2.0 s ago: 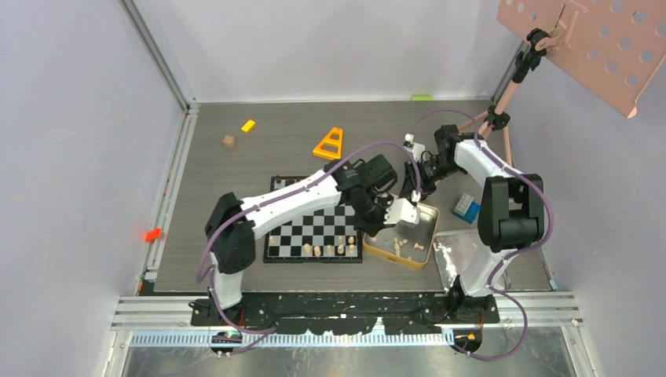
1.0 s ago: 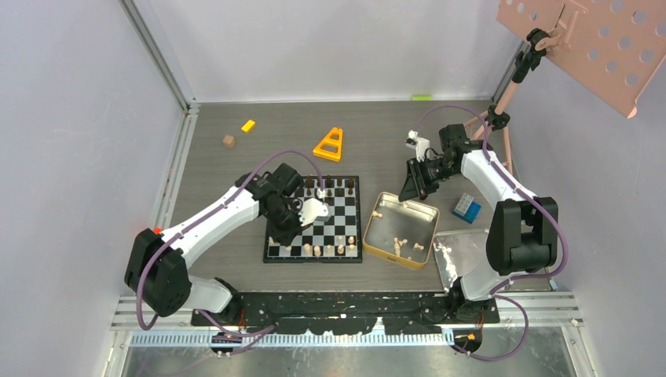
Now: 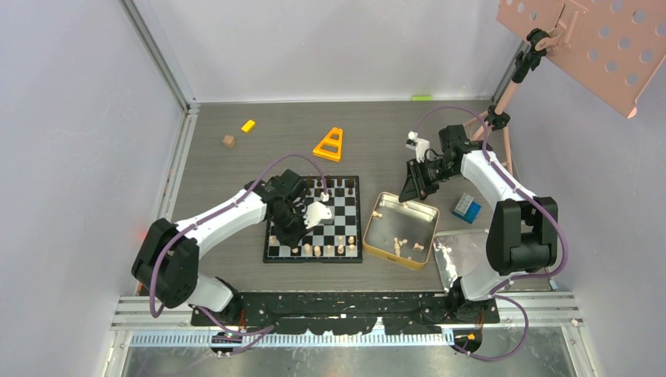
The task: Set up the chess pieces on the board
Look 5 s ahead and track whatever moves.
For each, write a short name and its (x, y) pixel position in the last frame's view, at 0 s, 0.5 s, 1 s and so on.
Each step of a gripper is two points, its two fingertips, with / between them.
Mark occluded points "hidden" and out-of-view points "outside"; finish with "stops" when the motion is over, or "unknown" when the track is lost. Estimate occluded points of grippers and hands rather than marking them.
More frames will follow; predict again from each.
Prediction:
light wooden chess piece: (404, 204) (404, 204) (404, 204) (404, 205) (402, 206) (368, 210) (331, 213) (318, 225) (315, 232) stops
robot's left gripper: (295, 244)/(295, 245) (297, 246)/(297, 248) (295, 246)/(295, 248) (295, 243)/(297, 251) (292, 229)/(296, 245) (274, 204)/(286, 220) (260, 179)/(275, 190) (259, 182)/(274, 193) (259, 183)/(274, 194) (277, 189)/(289, 204) (306, 212)/(312, 229)
robot's right gripper: (401, 200)/(403, 199) (401, 200)/(403, 199) (401, 200)/(403, 199) (401, 200)/(403, 199) (400, 200)/(402, 200) (362, 207)/(363, 204) (320, 205)/(321, 202) (311, 227)/(311, 224) (311, 231)/(312, 223) (321, 212)/(325, 199) (372, 177)/(381, 169)

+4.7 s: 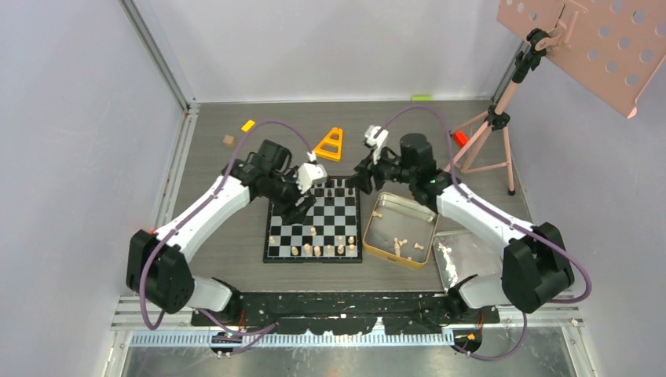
robot's left gripper: (296, 202)/(304, 220) (311, 220)/(316, 235) (314, 222)/(317, 233) (315, 228)/(316, 232) (309, 220)/(310, 224) (285, 219)/(286, 223) (277, 236)/(279, 239) (277, 242)/(278, 245) (274, 247)/(275, 250) stops
robot's right gripper: (346, 181)/(354, 170) (384, 181)/(394, 174) (386, 187)/(395, 181) (387, 188)/(396, 182) (394, 184)/(403, 178) (402, 181)/(412, 176) (403, 182)/(413, 176) (403, 185)/(413, 180) stops

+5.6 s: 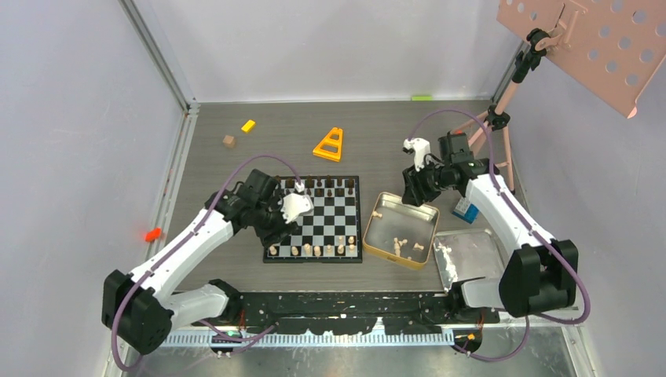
light wooden pawn: (377, 215) (377, 215) (377, 215) (377, 215) hidden hidden hidden hidden hidden hidden (348, 218)
robot's left gripper: (274, 224)/(280, 240) (275, 208)/(287, 229) (273, 208)/(285, 228) (273, 207)/(285, 227) (272, 207)/(285, 227) (271, 205)/(284, 225) (258, 194)/(275, 211) (214, 194)/(237, 203) (215, 198)/(238, 209) (219, 200)/(241, 210) (240, 186)/(258, 196)
robot's right gripper: (403, 201)/(411, 195) (384, 220)/(390, 210) (381, 220)/(385, 211) (379, 219)/(383, 211) (380, 217)/(380, 215) (389, 221)/(390, 218) (371, 212)/(371, 209) (353, 220)/(353, 217) (352, 217)/(351, 214) (350, 221)/(347, 208) (367, 195)/(371, 181)

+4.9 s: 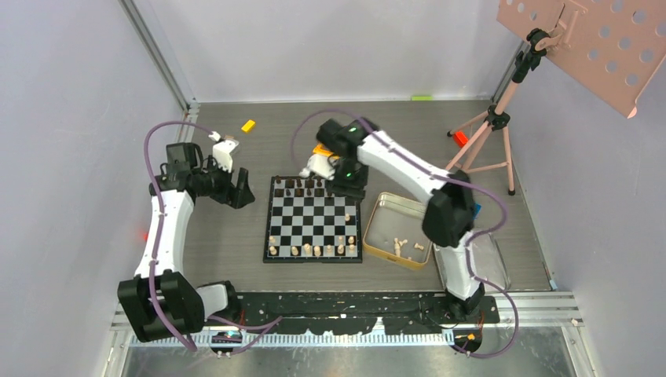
light wooden pawn: (348, 218) (348, 218) (348, 218) (348, 218) (348, 218) (348, 218) (348, 218) hidden hidden (329, 239) (329, 239)
robot's left gripper: (235, 188)/(254, 198) (295, 184)/(307, 200) (342, 201)/(347, 215) (348, 210)/(352, 221) (349, 212)/(351, 218) (350, 214)/(351, 217) (350, 214)/(351, 217) (342, 219)/(343, 222) (331, 230)/(332, 233) (331, 235)/(332, 238) (332, 236)/(333, 238)
robot's right gripper: (359, 201)/(361, 187) (400, 197)/(408, 186) (417, 215)/(426, 207) (414, 215)/(422, 207) stops

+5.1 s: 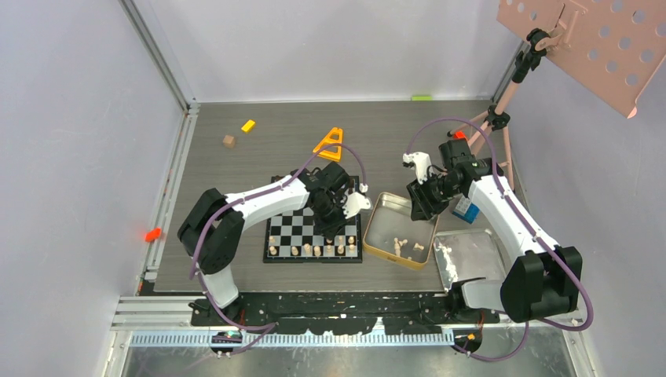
light wooden pawn: (418, 246) (418, 246) (418, 246) (418, 246) (418, 245) (416, 243) (410, 243) (402, 240) (392, 236) (387, 233) (380, 230)
robot's left gripper: (332, 235)/(333, 238) (332, 236)/(333, 238) (331, 232)/(333, 242) (330, 207)/(335, 225) (322, 195)/(329, 212) (319, 194)/(326, 213) (316, 196)/(323, 215) (314, 194)/(322, 213) (313, 192)/(321, 212) (306, 189)/(315, 209) (305, 190)/(314, 210)
robot's right gripper: (413, 218)/(420, 212) (412, 219)/(419, 213) (412, 219)/(420, 213) (415, 224)/(423, 217) (403, 201)/(411, 191) (406, 199)/(408, 197) (418, 199)/(418, 199) (421, 204)/(427, 202) (405, 201)/(417, 187) (394, 196)/(397, 188) (402, 196)/(404, 192)

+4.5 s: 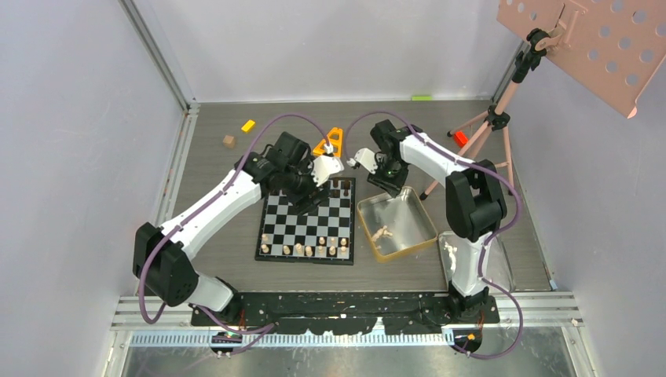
light wooden pawn: (387, 233) (379, 229) (379, 229) hidden hidden hidden hidden (375, 190) (374, 187) stops
robot's left gripper: (306, 189)/(315, 209) (305, 190)/(314, 210) (302, 188)/(312, 208) (290, 181)/(303, 199) (286, 179)/(299, 196) (289, 180)/(302, 197) (313, 179)/(323, 195) (354, 178)/(362, 182) (371, 184)/(377, 181) (378, 180)/(380, 177) (377, 182)/(380, 179)
robot's right gripper: (394, 196)/(397, 189) (403, 196)/(405, 191) (397, 191)/(405, 181) (382, 229)/(389, 220) (377, 233)/(382, 225) (382, 222)/(383, 221) (389, 204)/(391, 203) (380, 197)/(381, 195) (376, 189)/(377, 188) stops

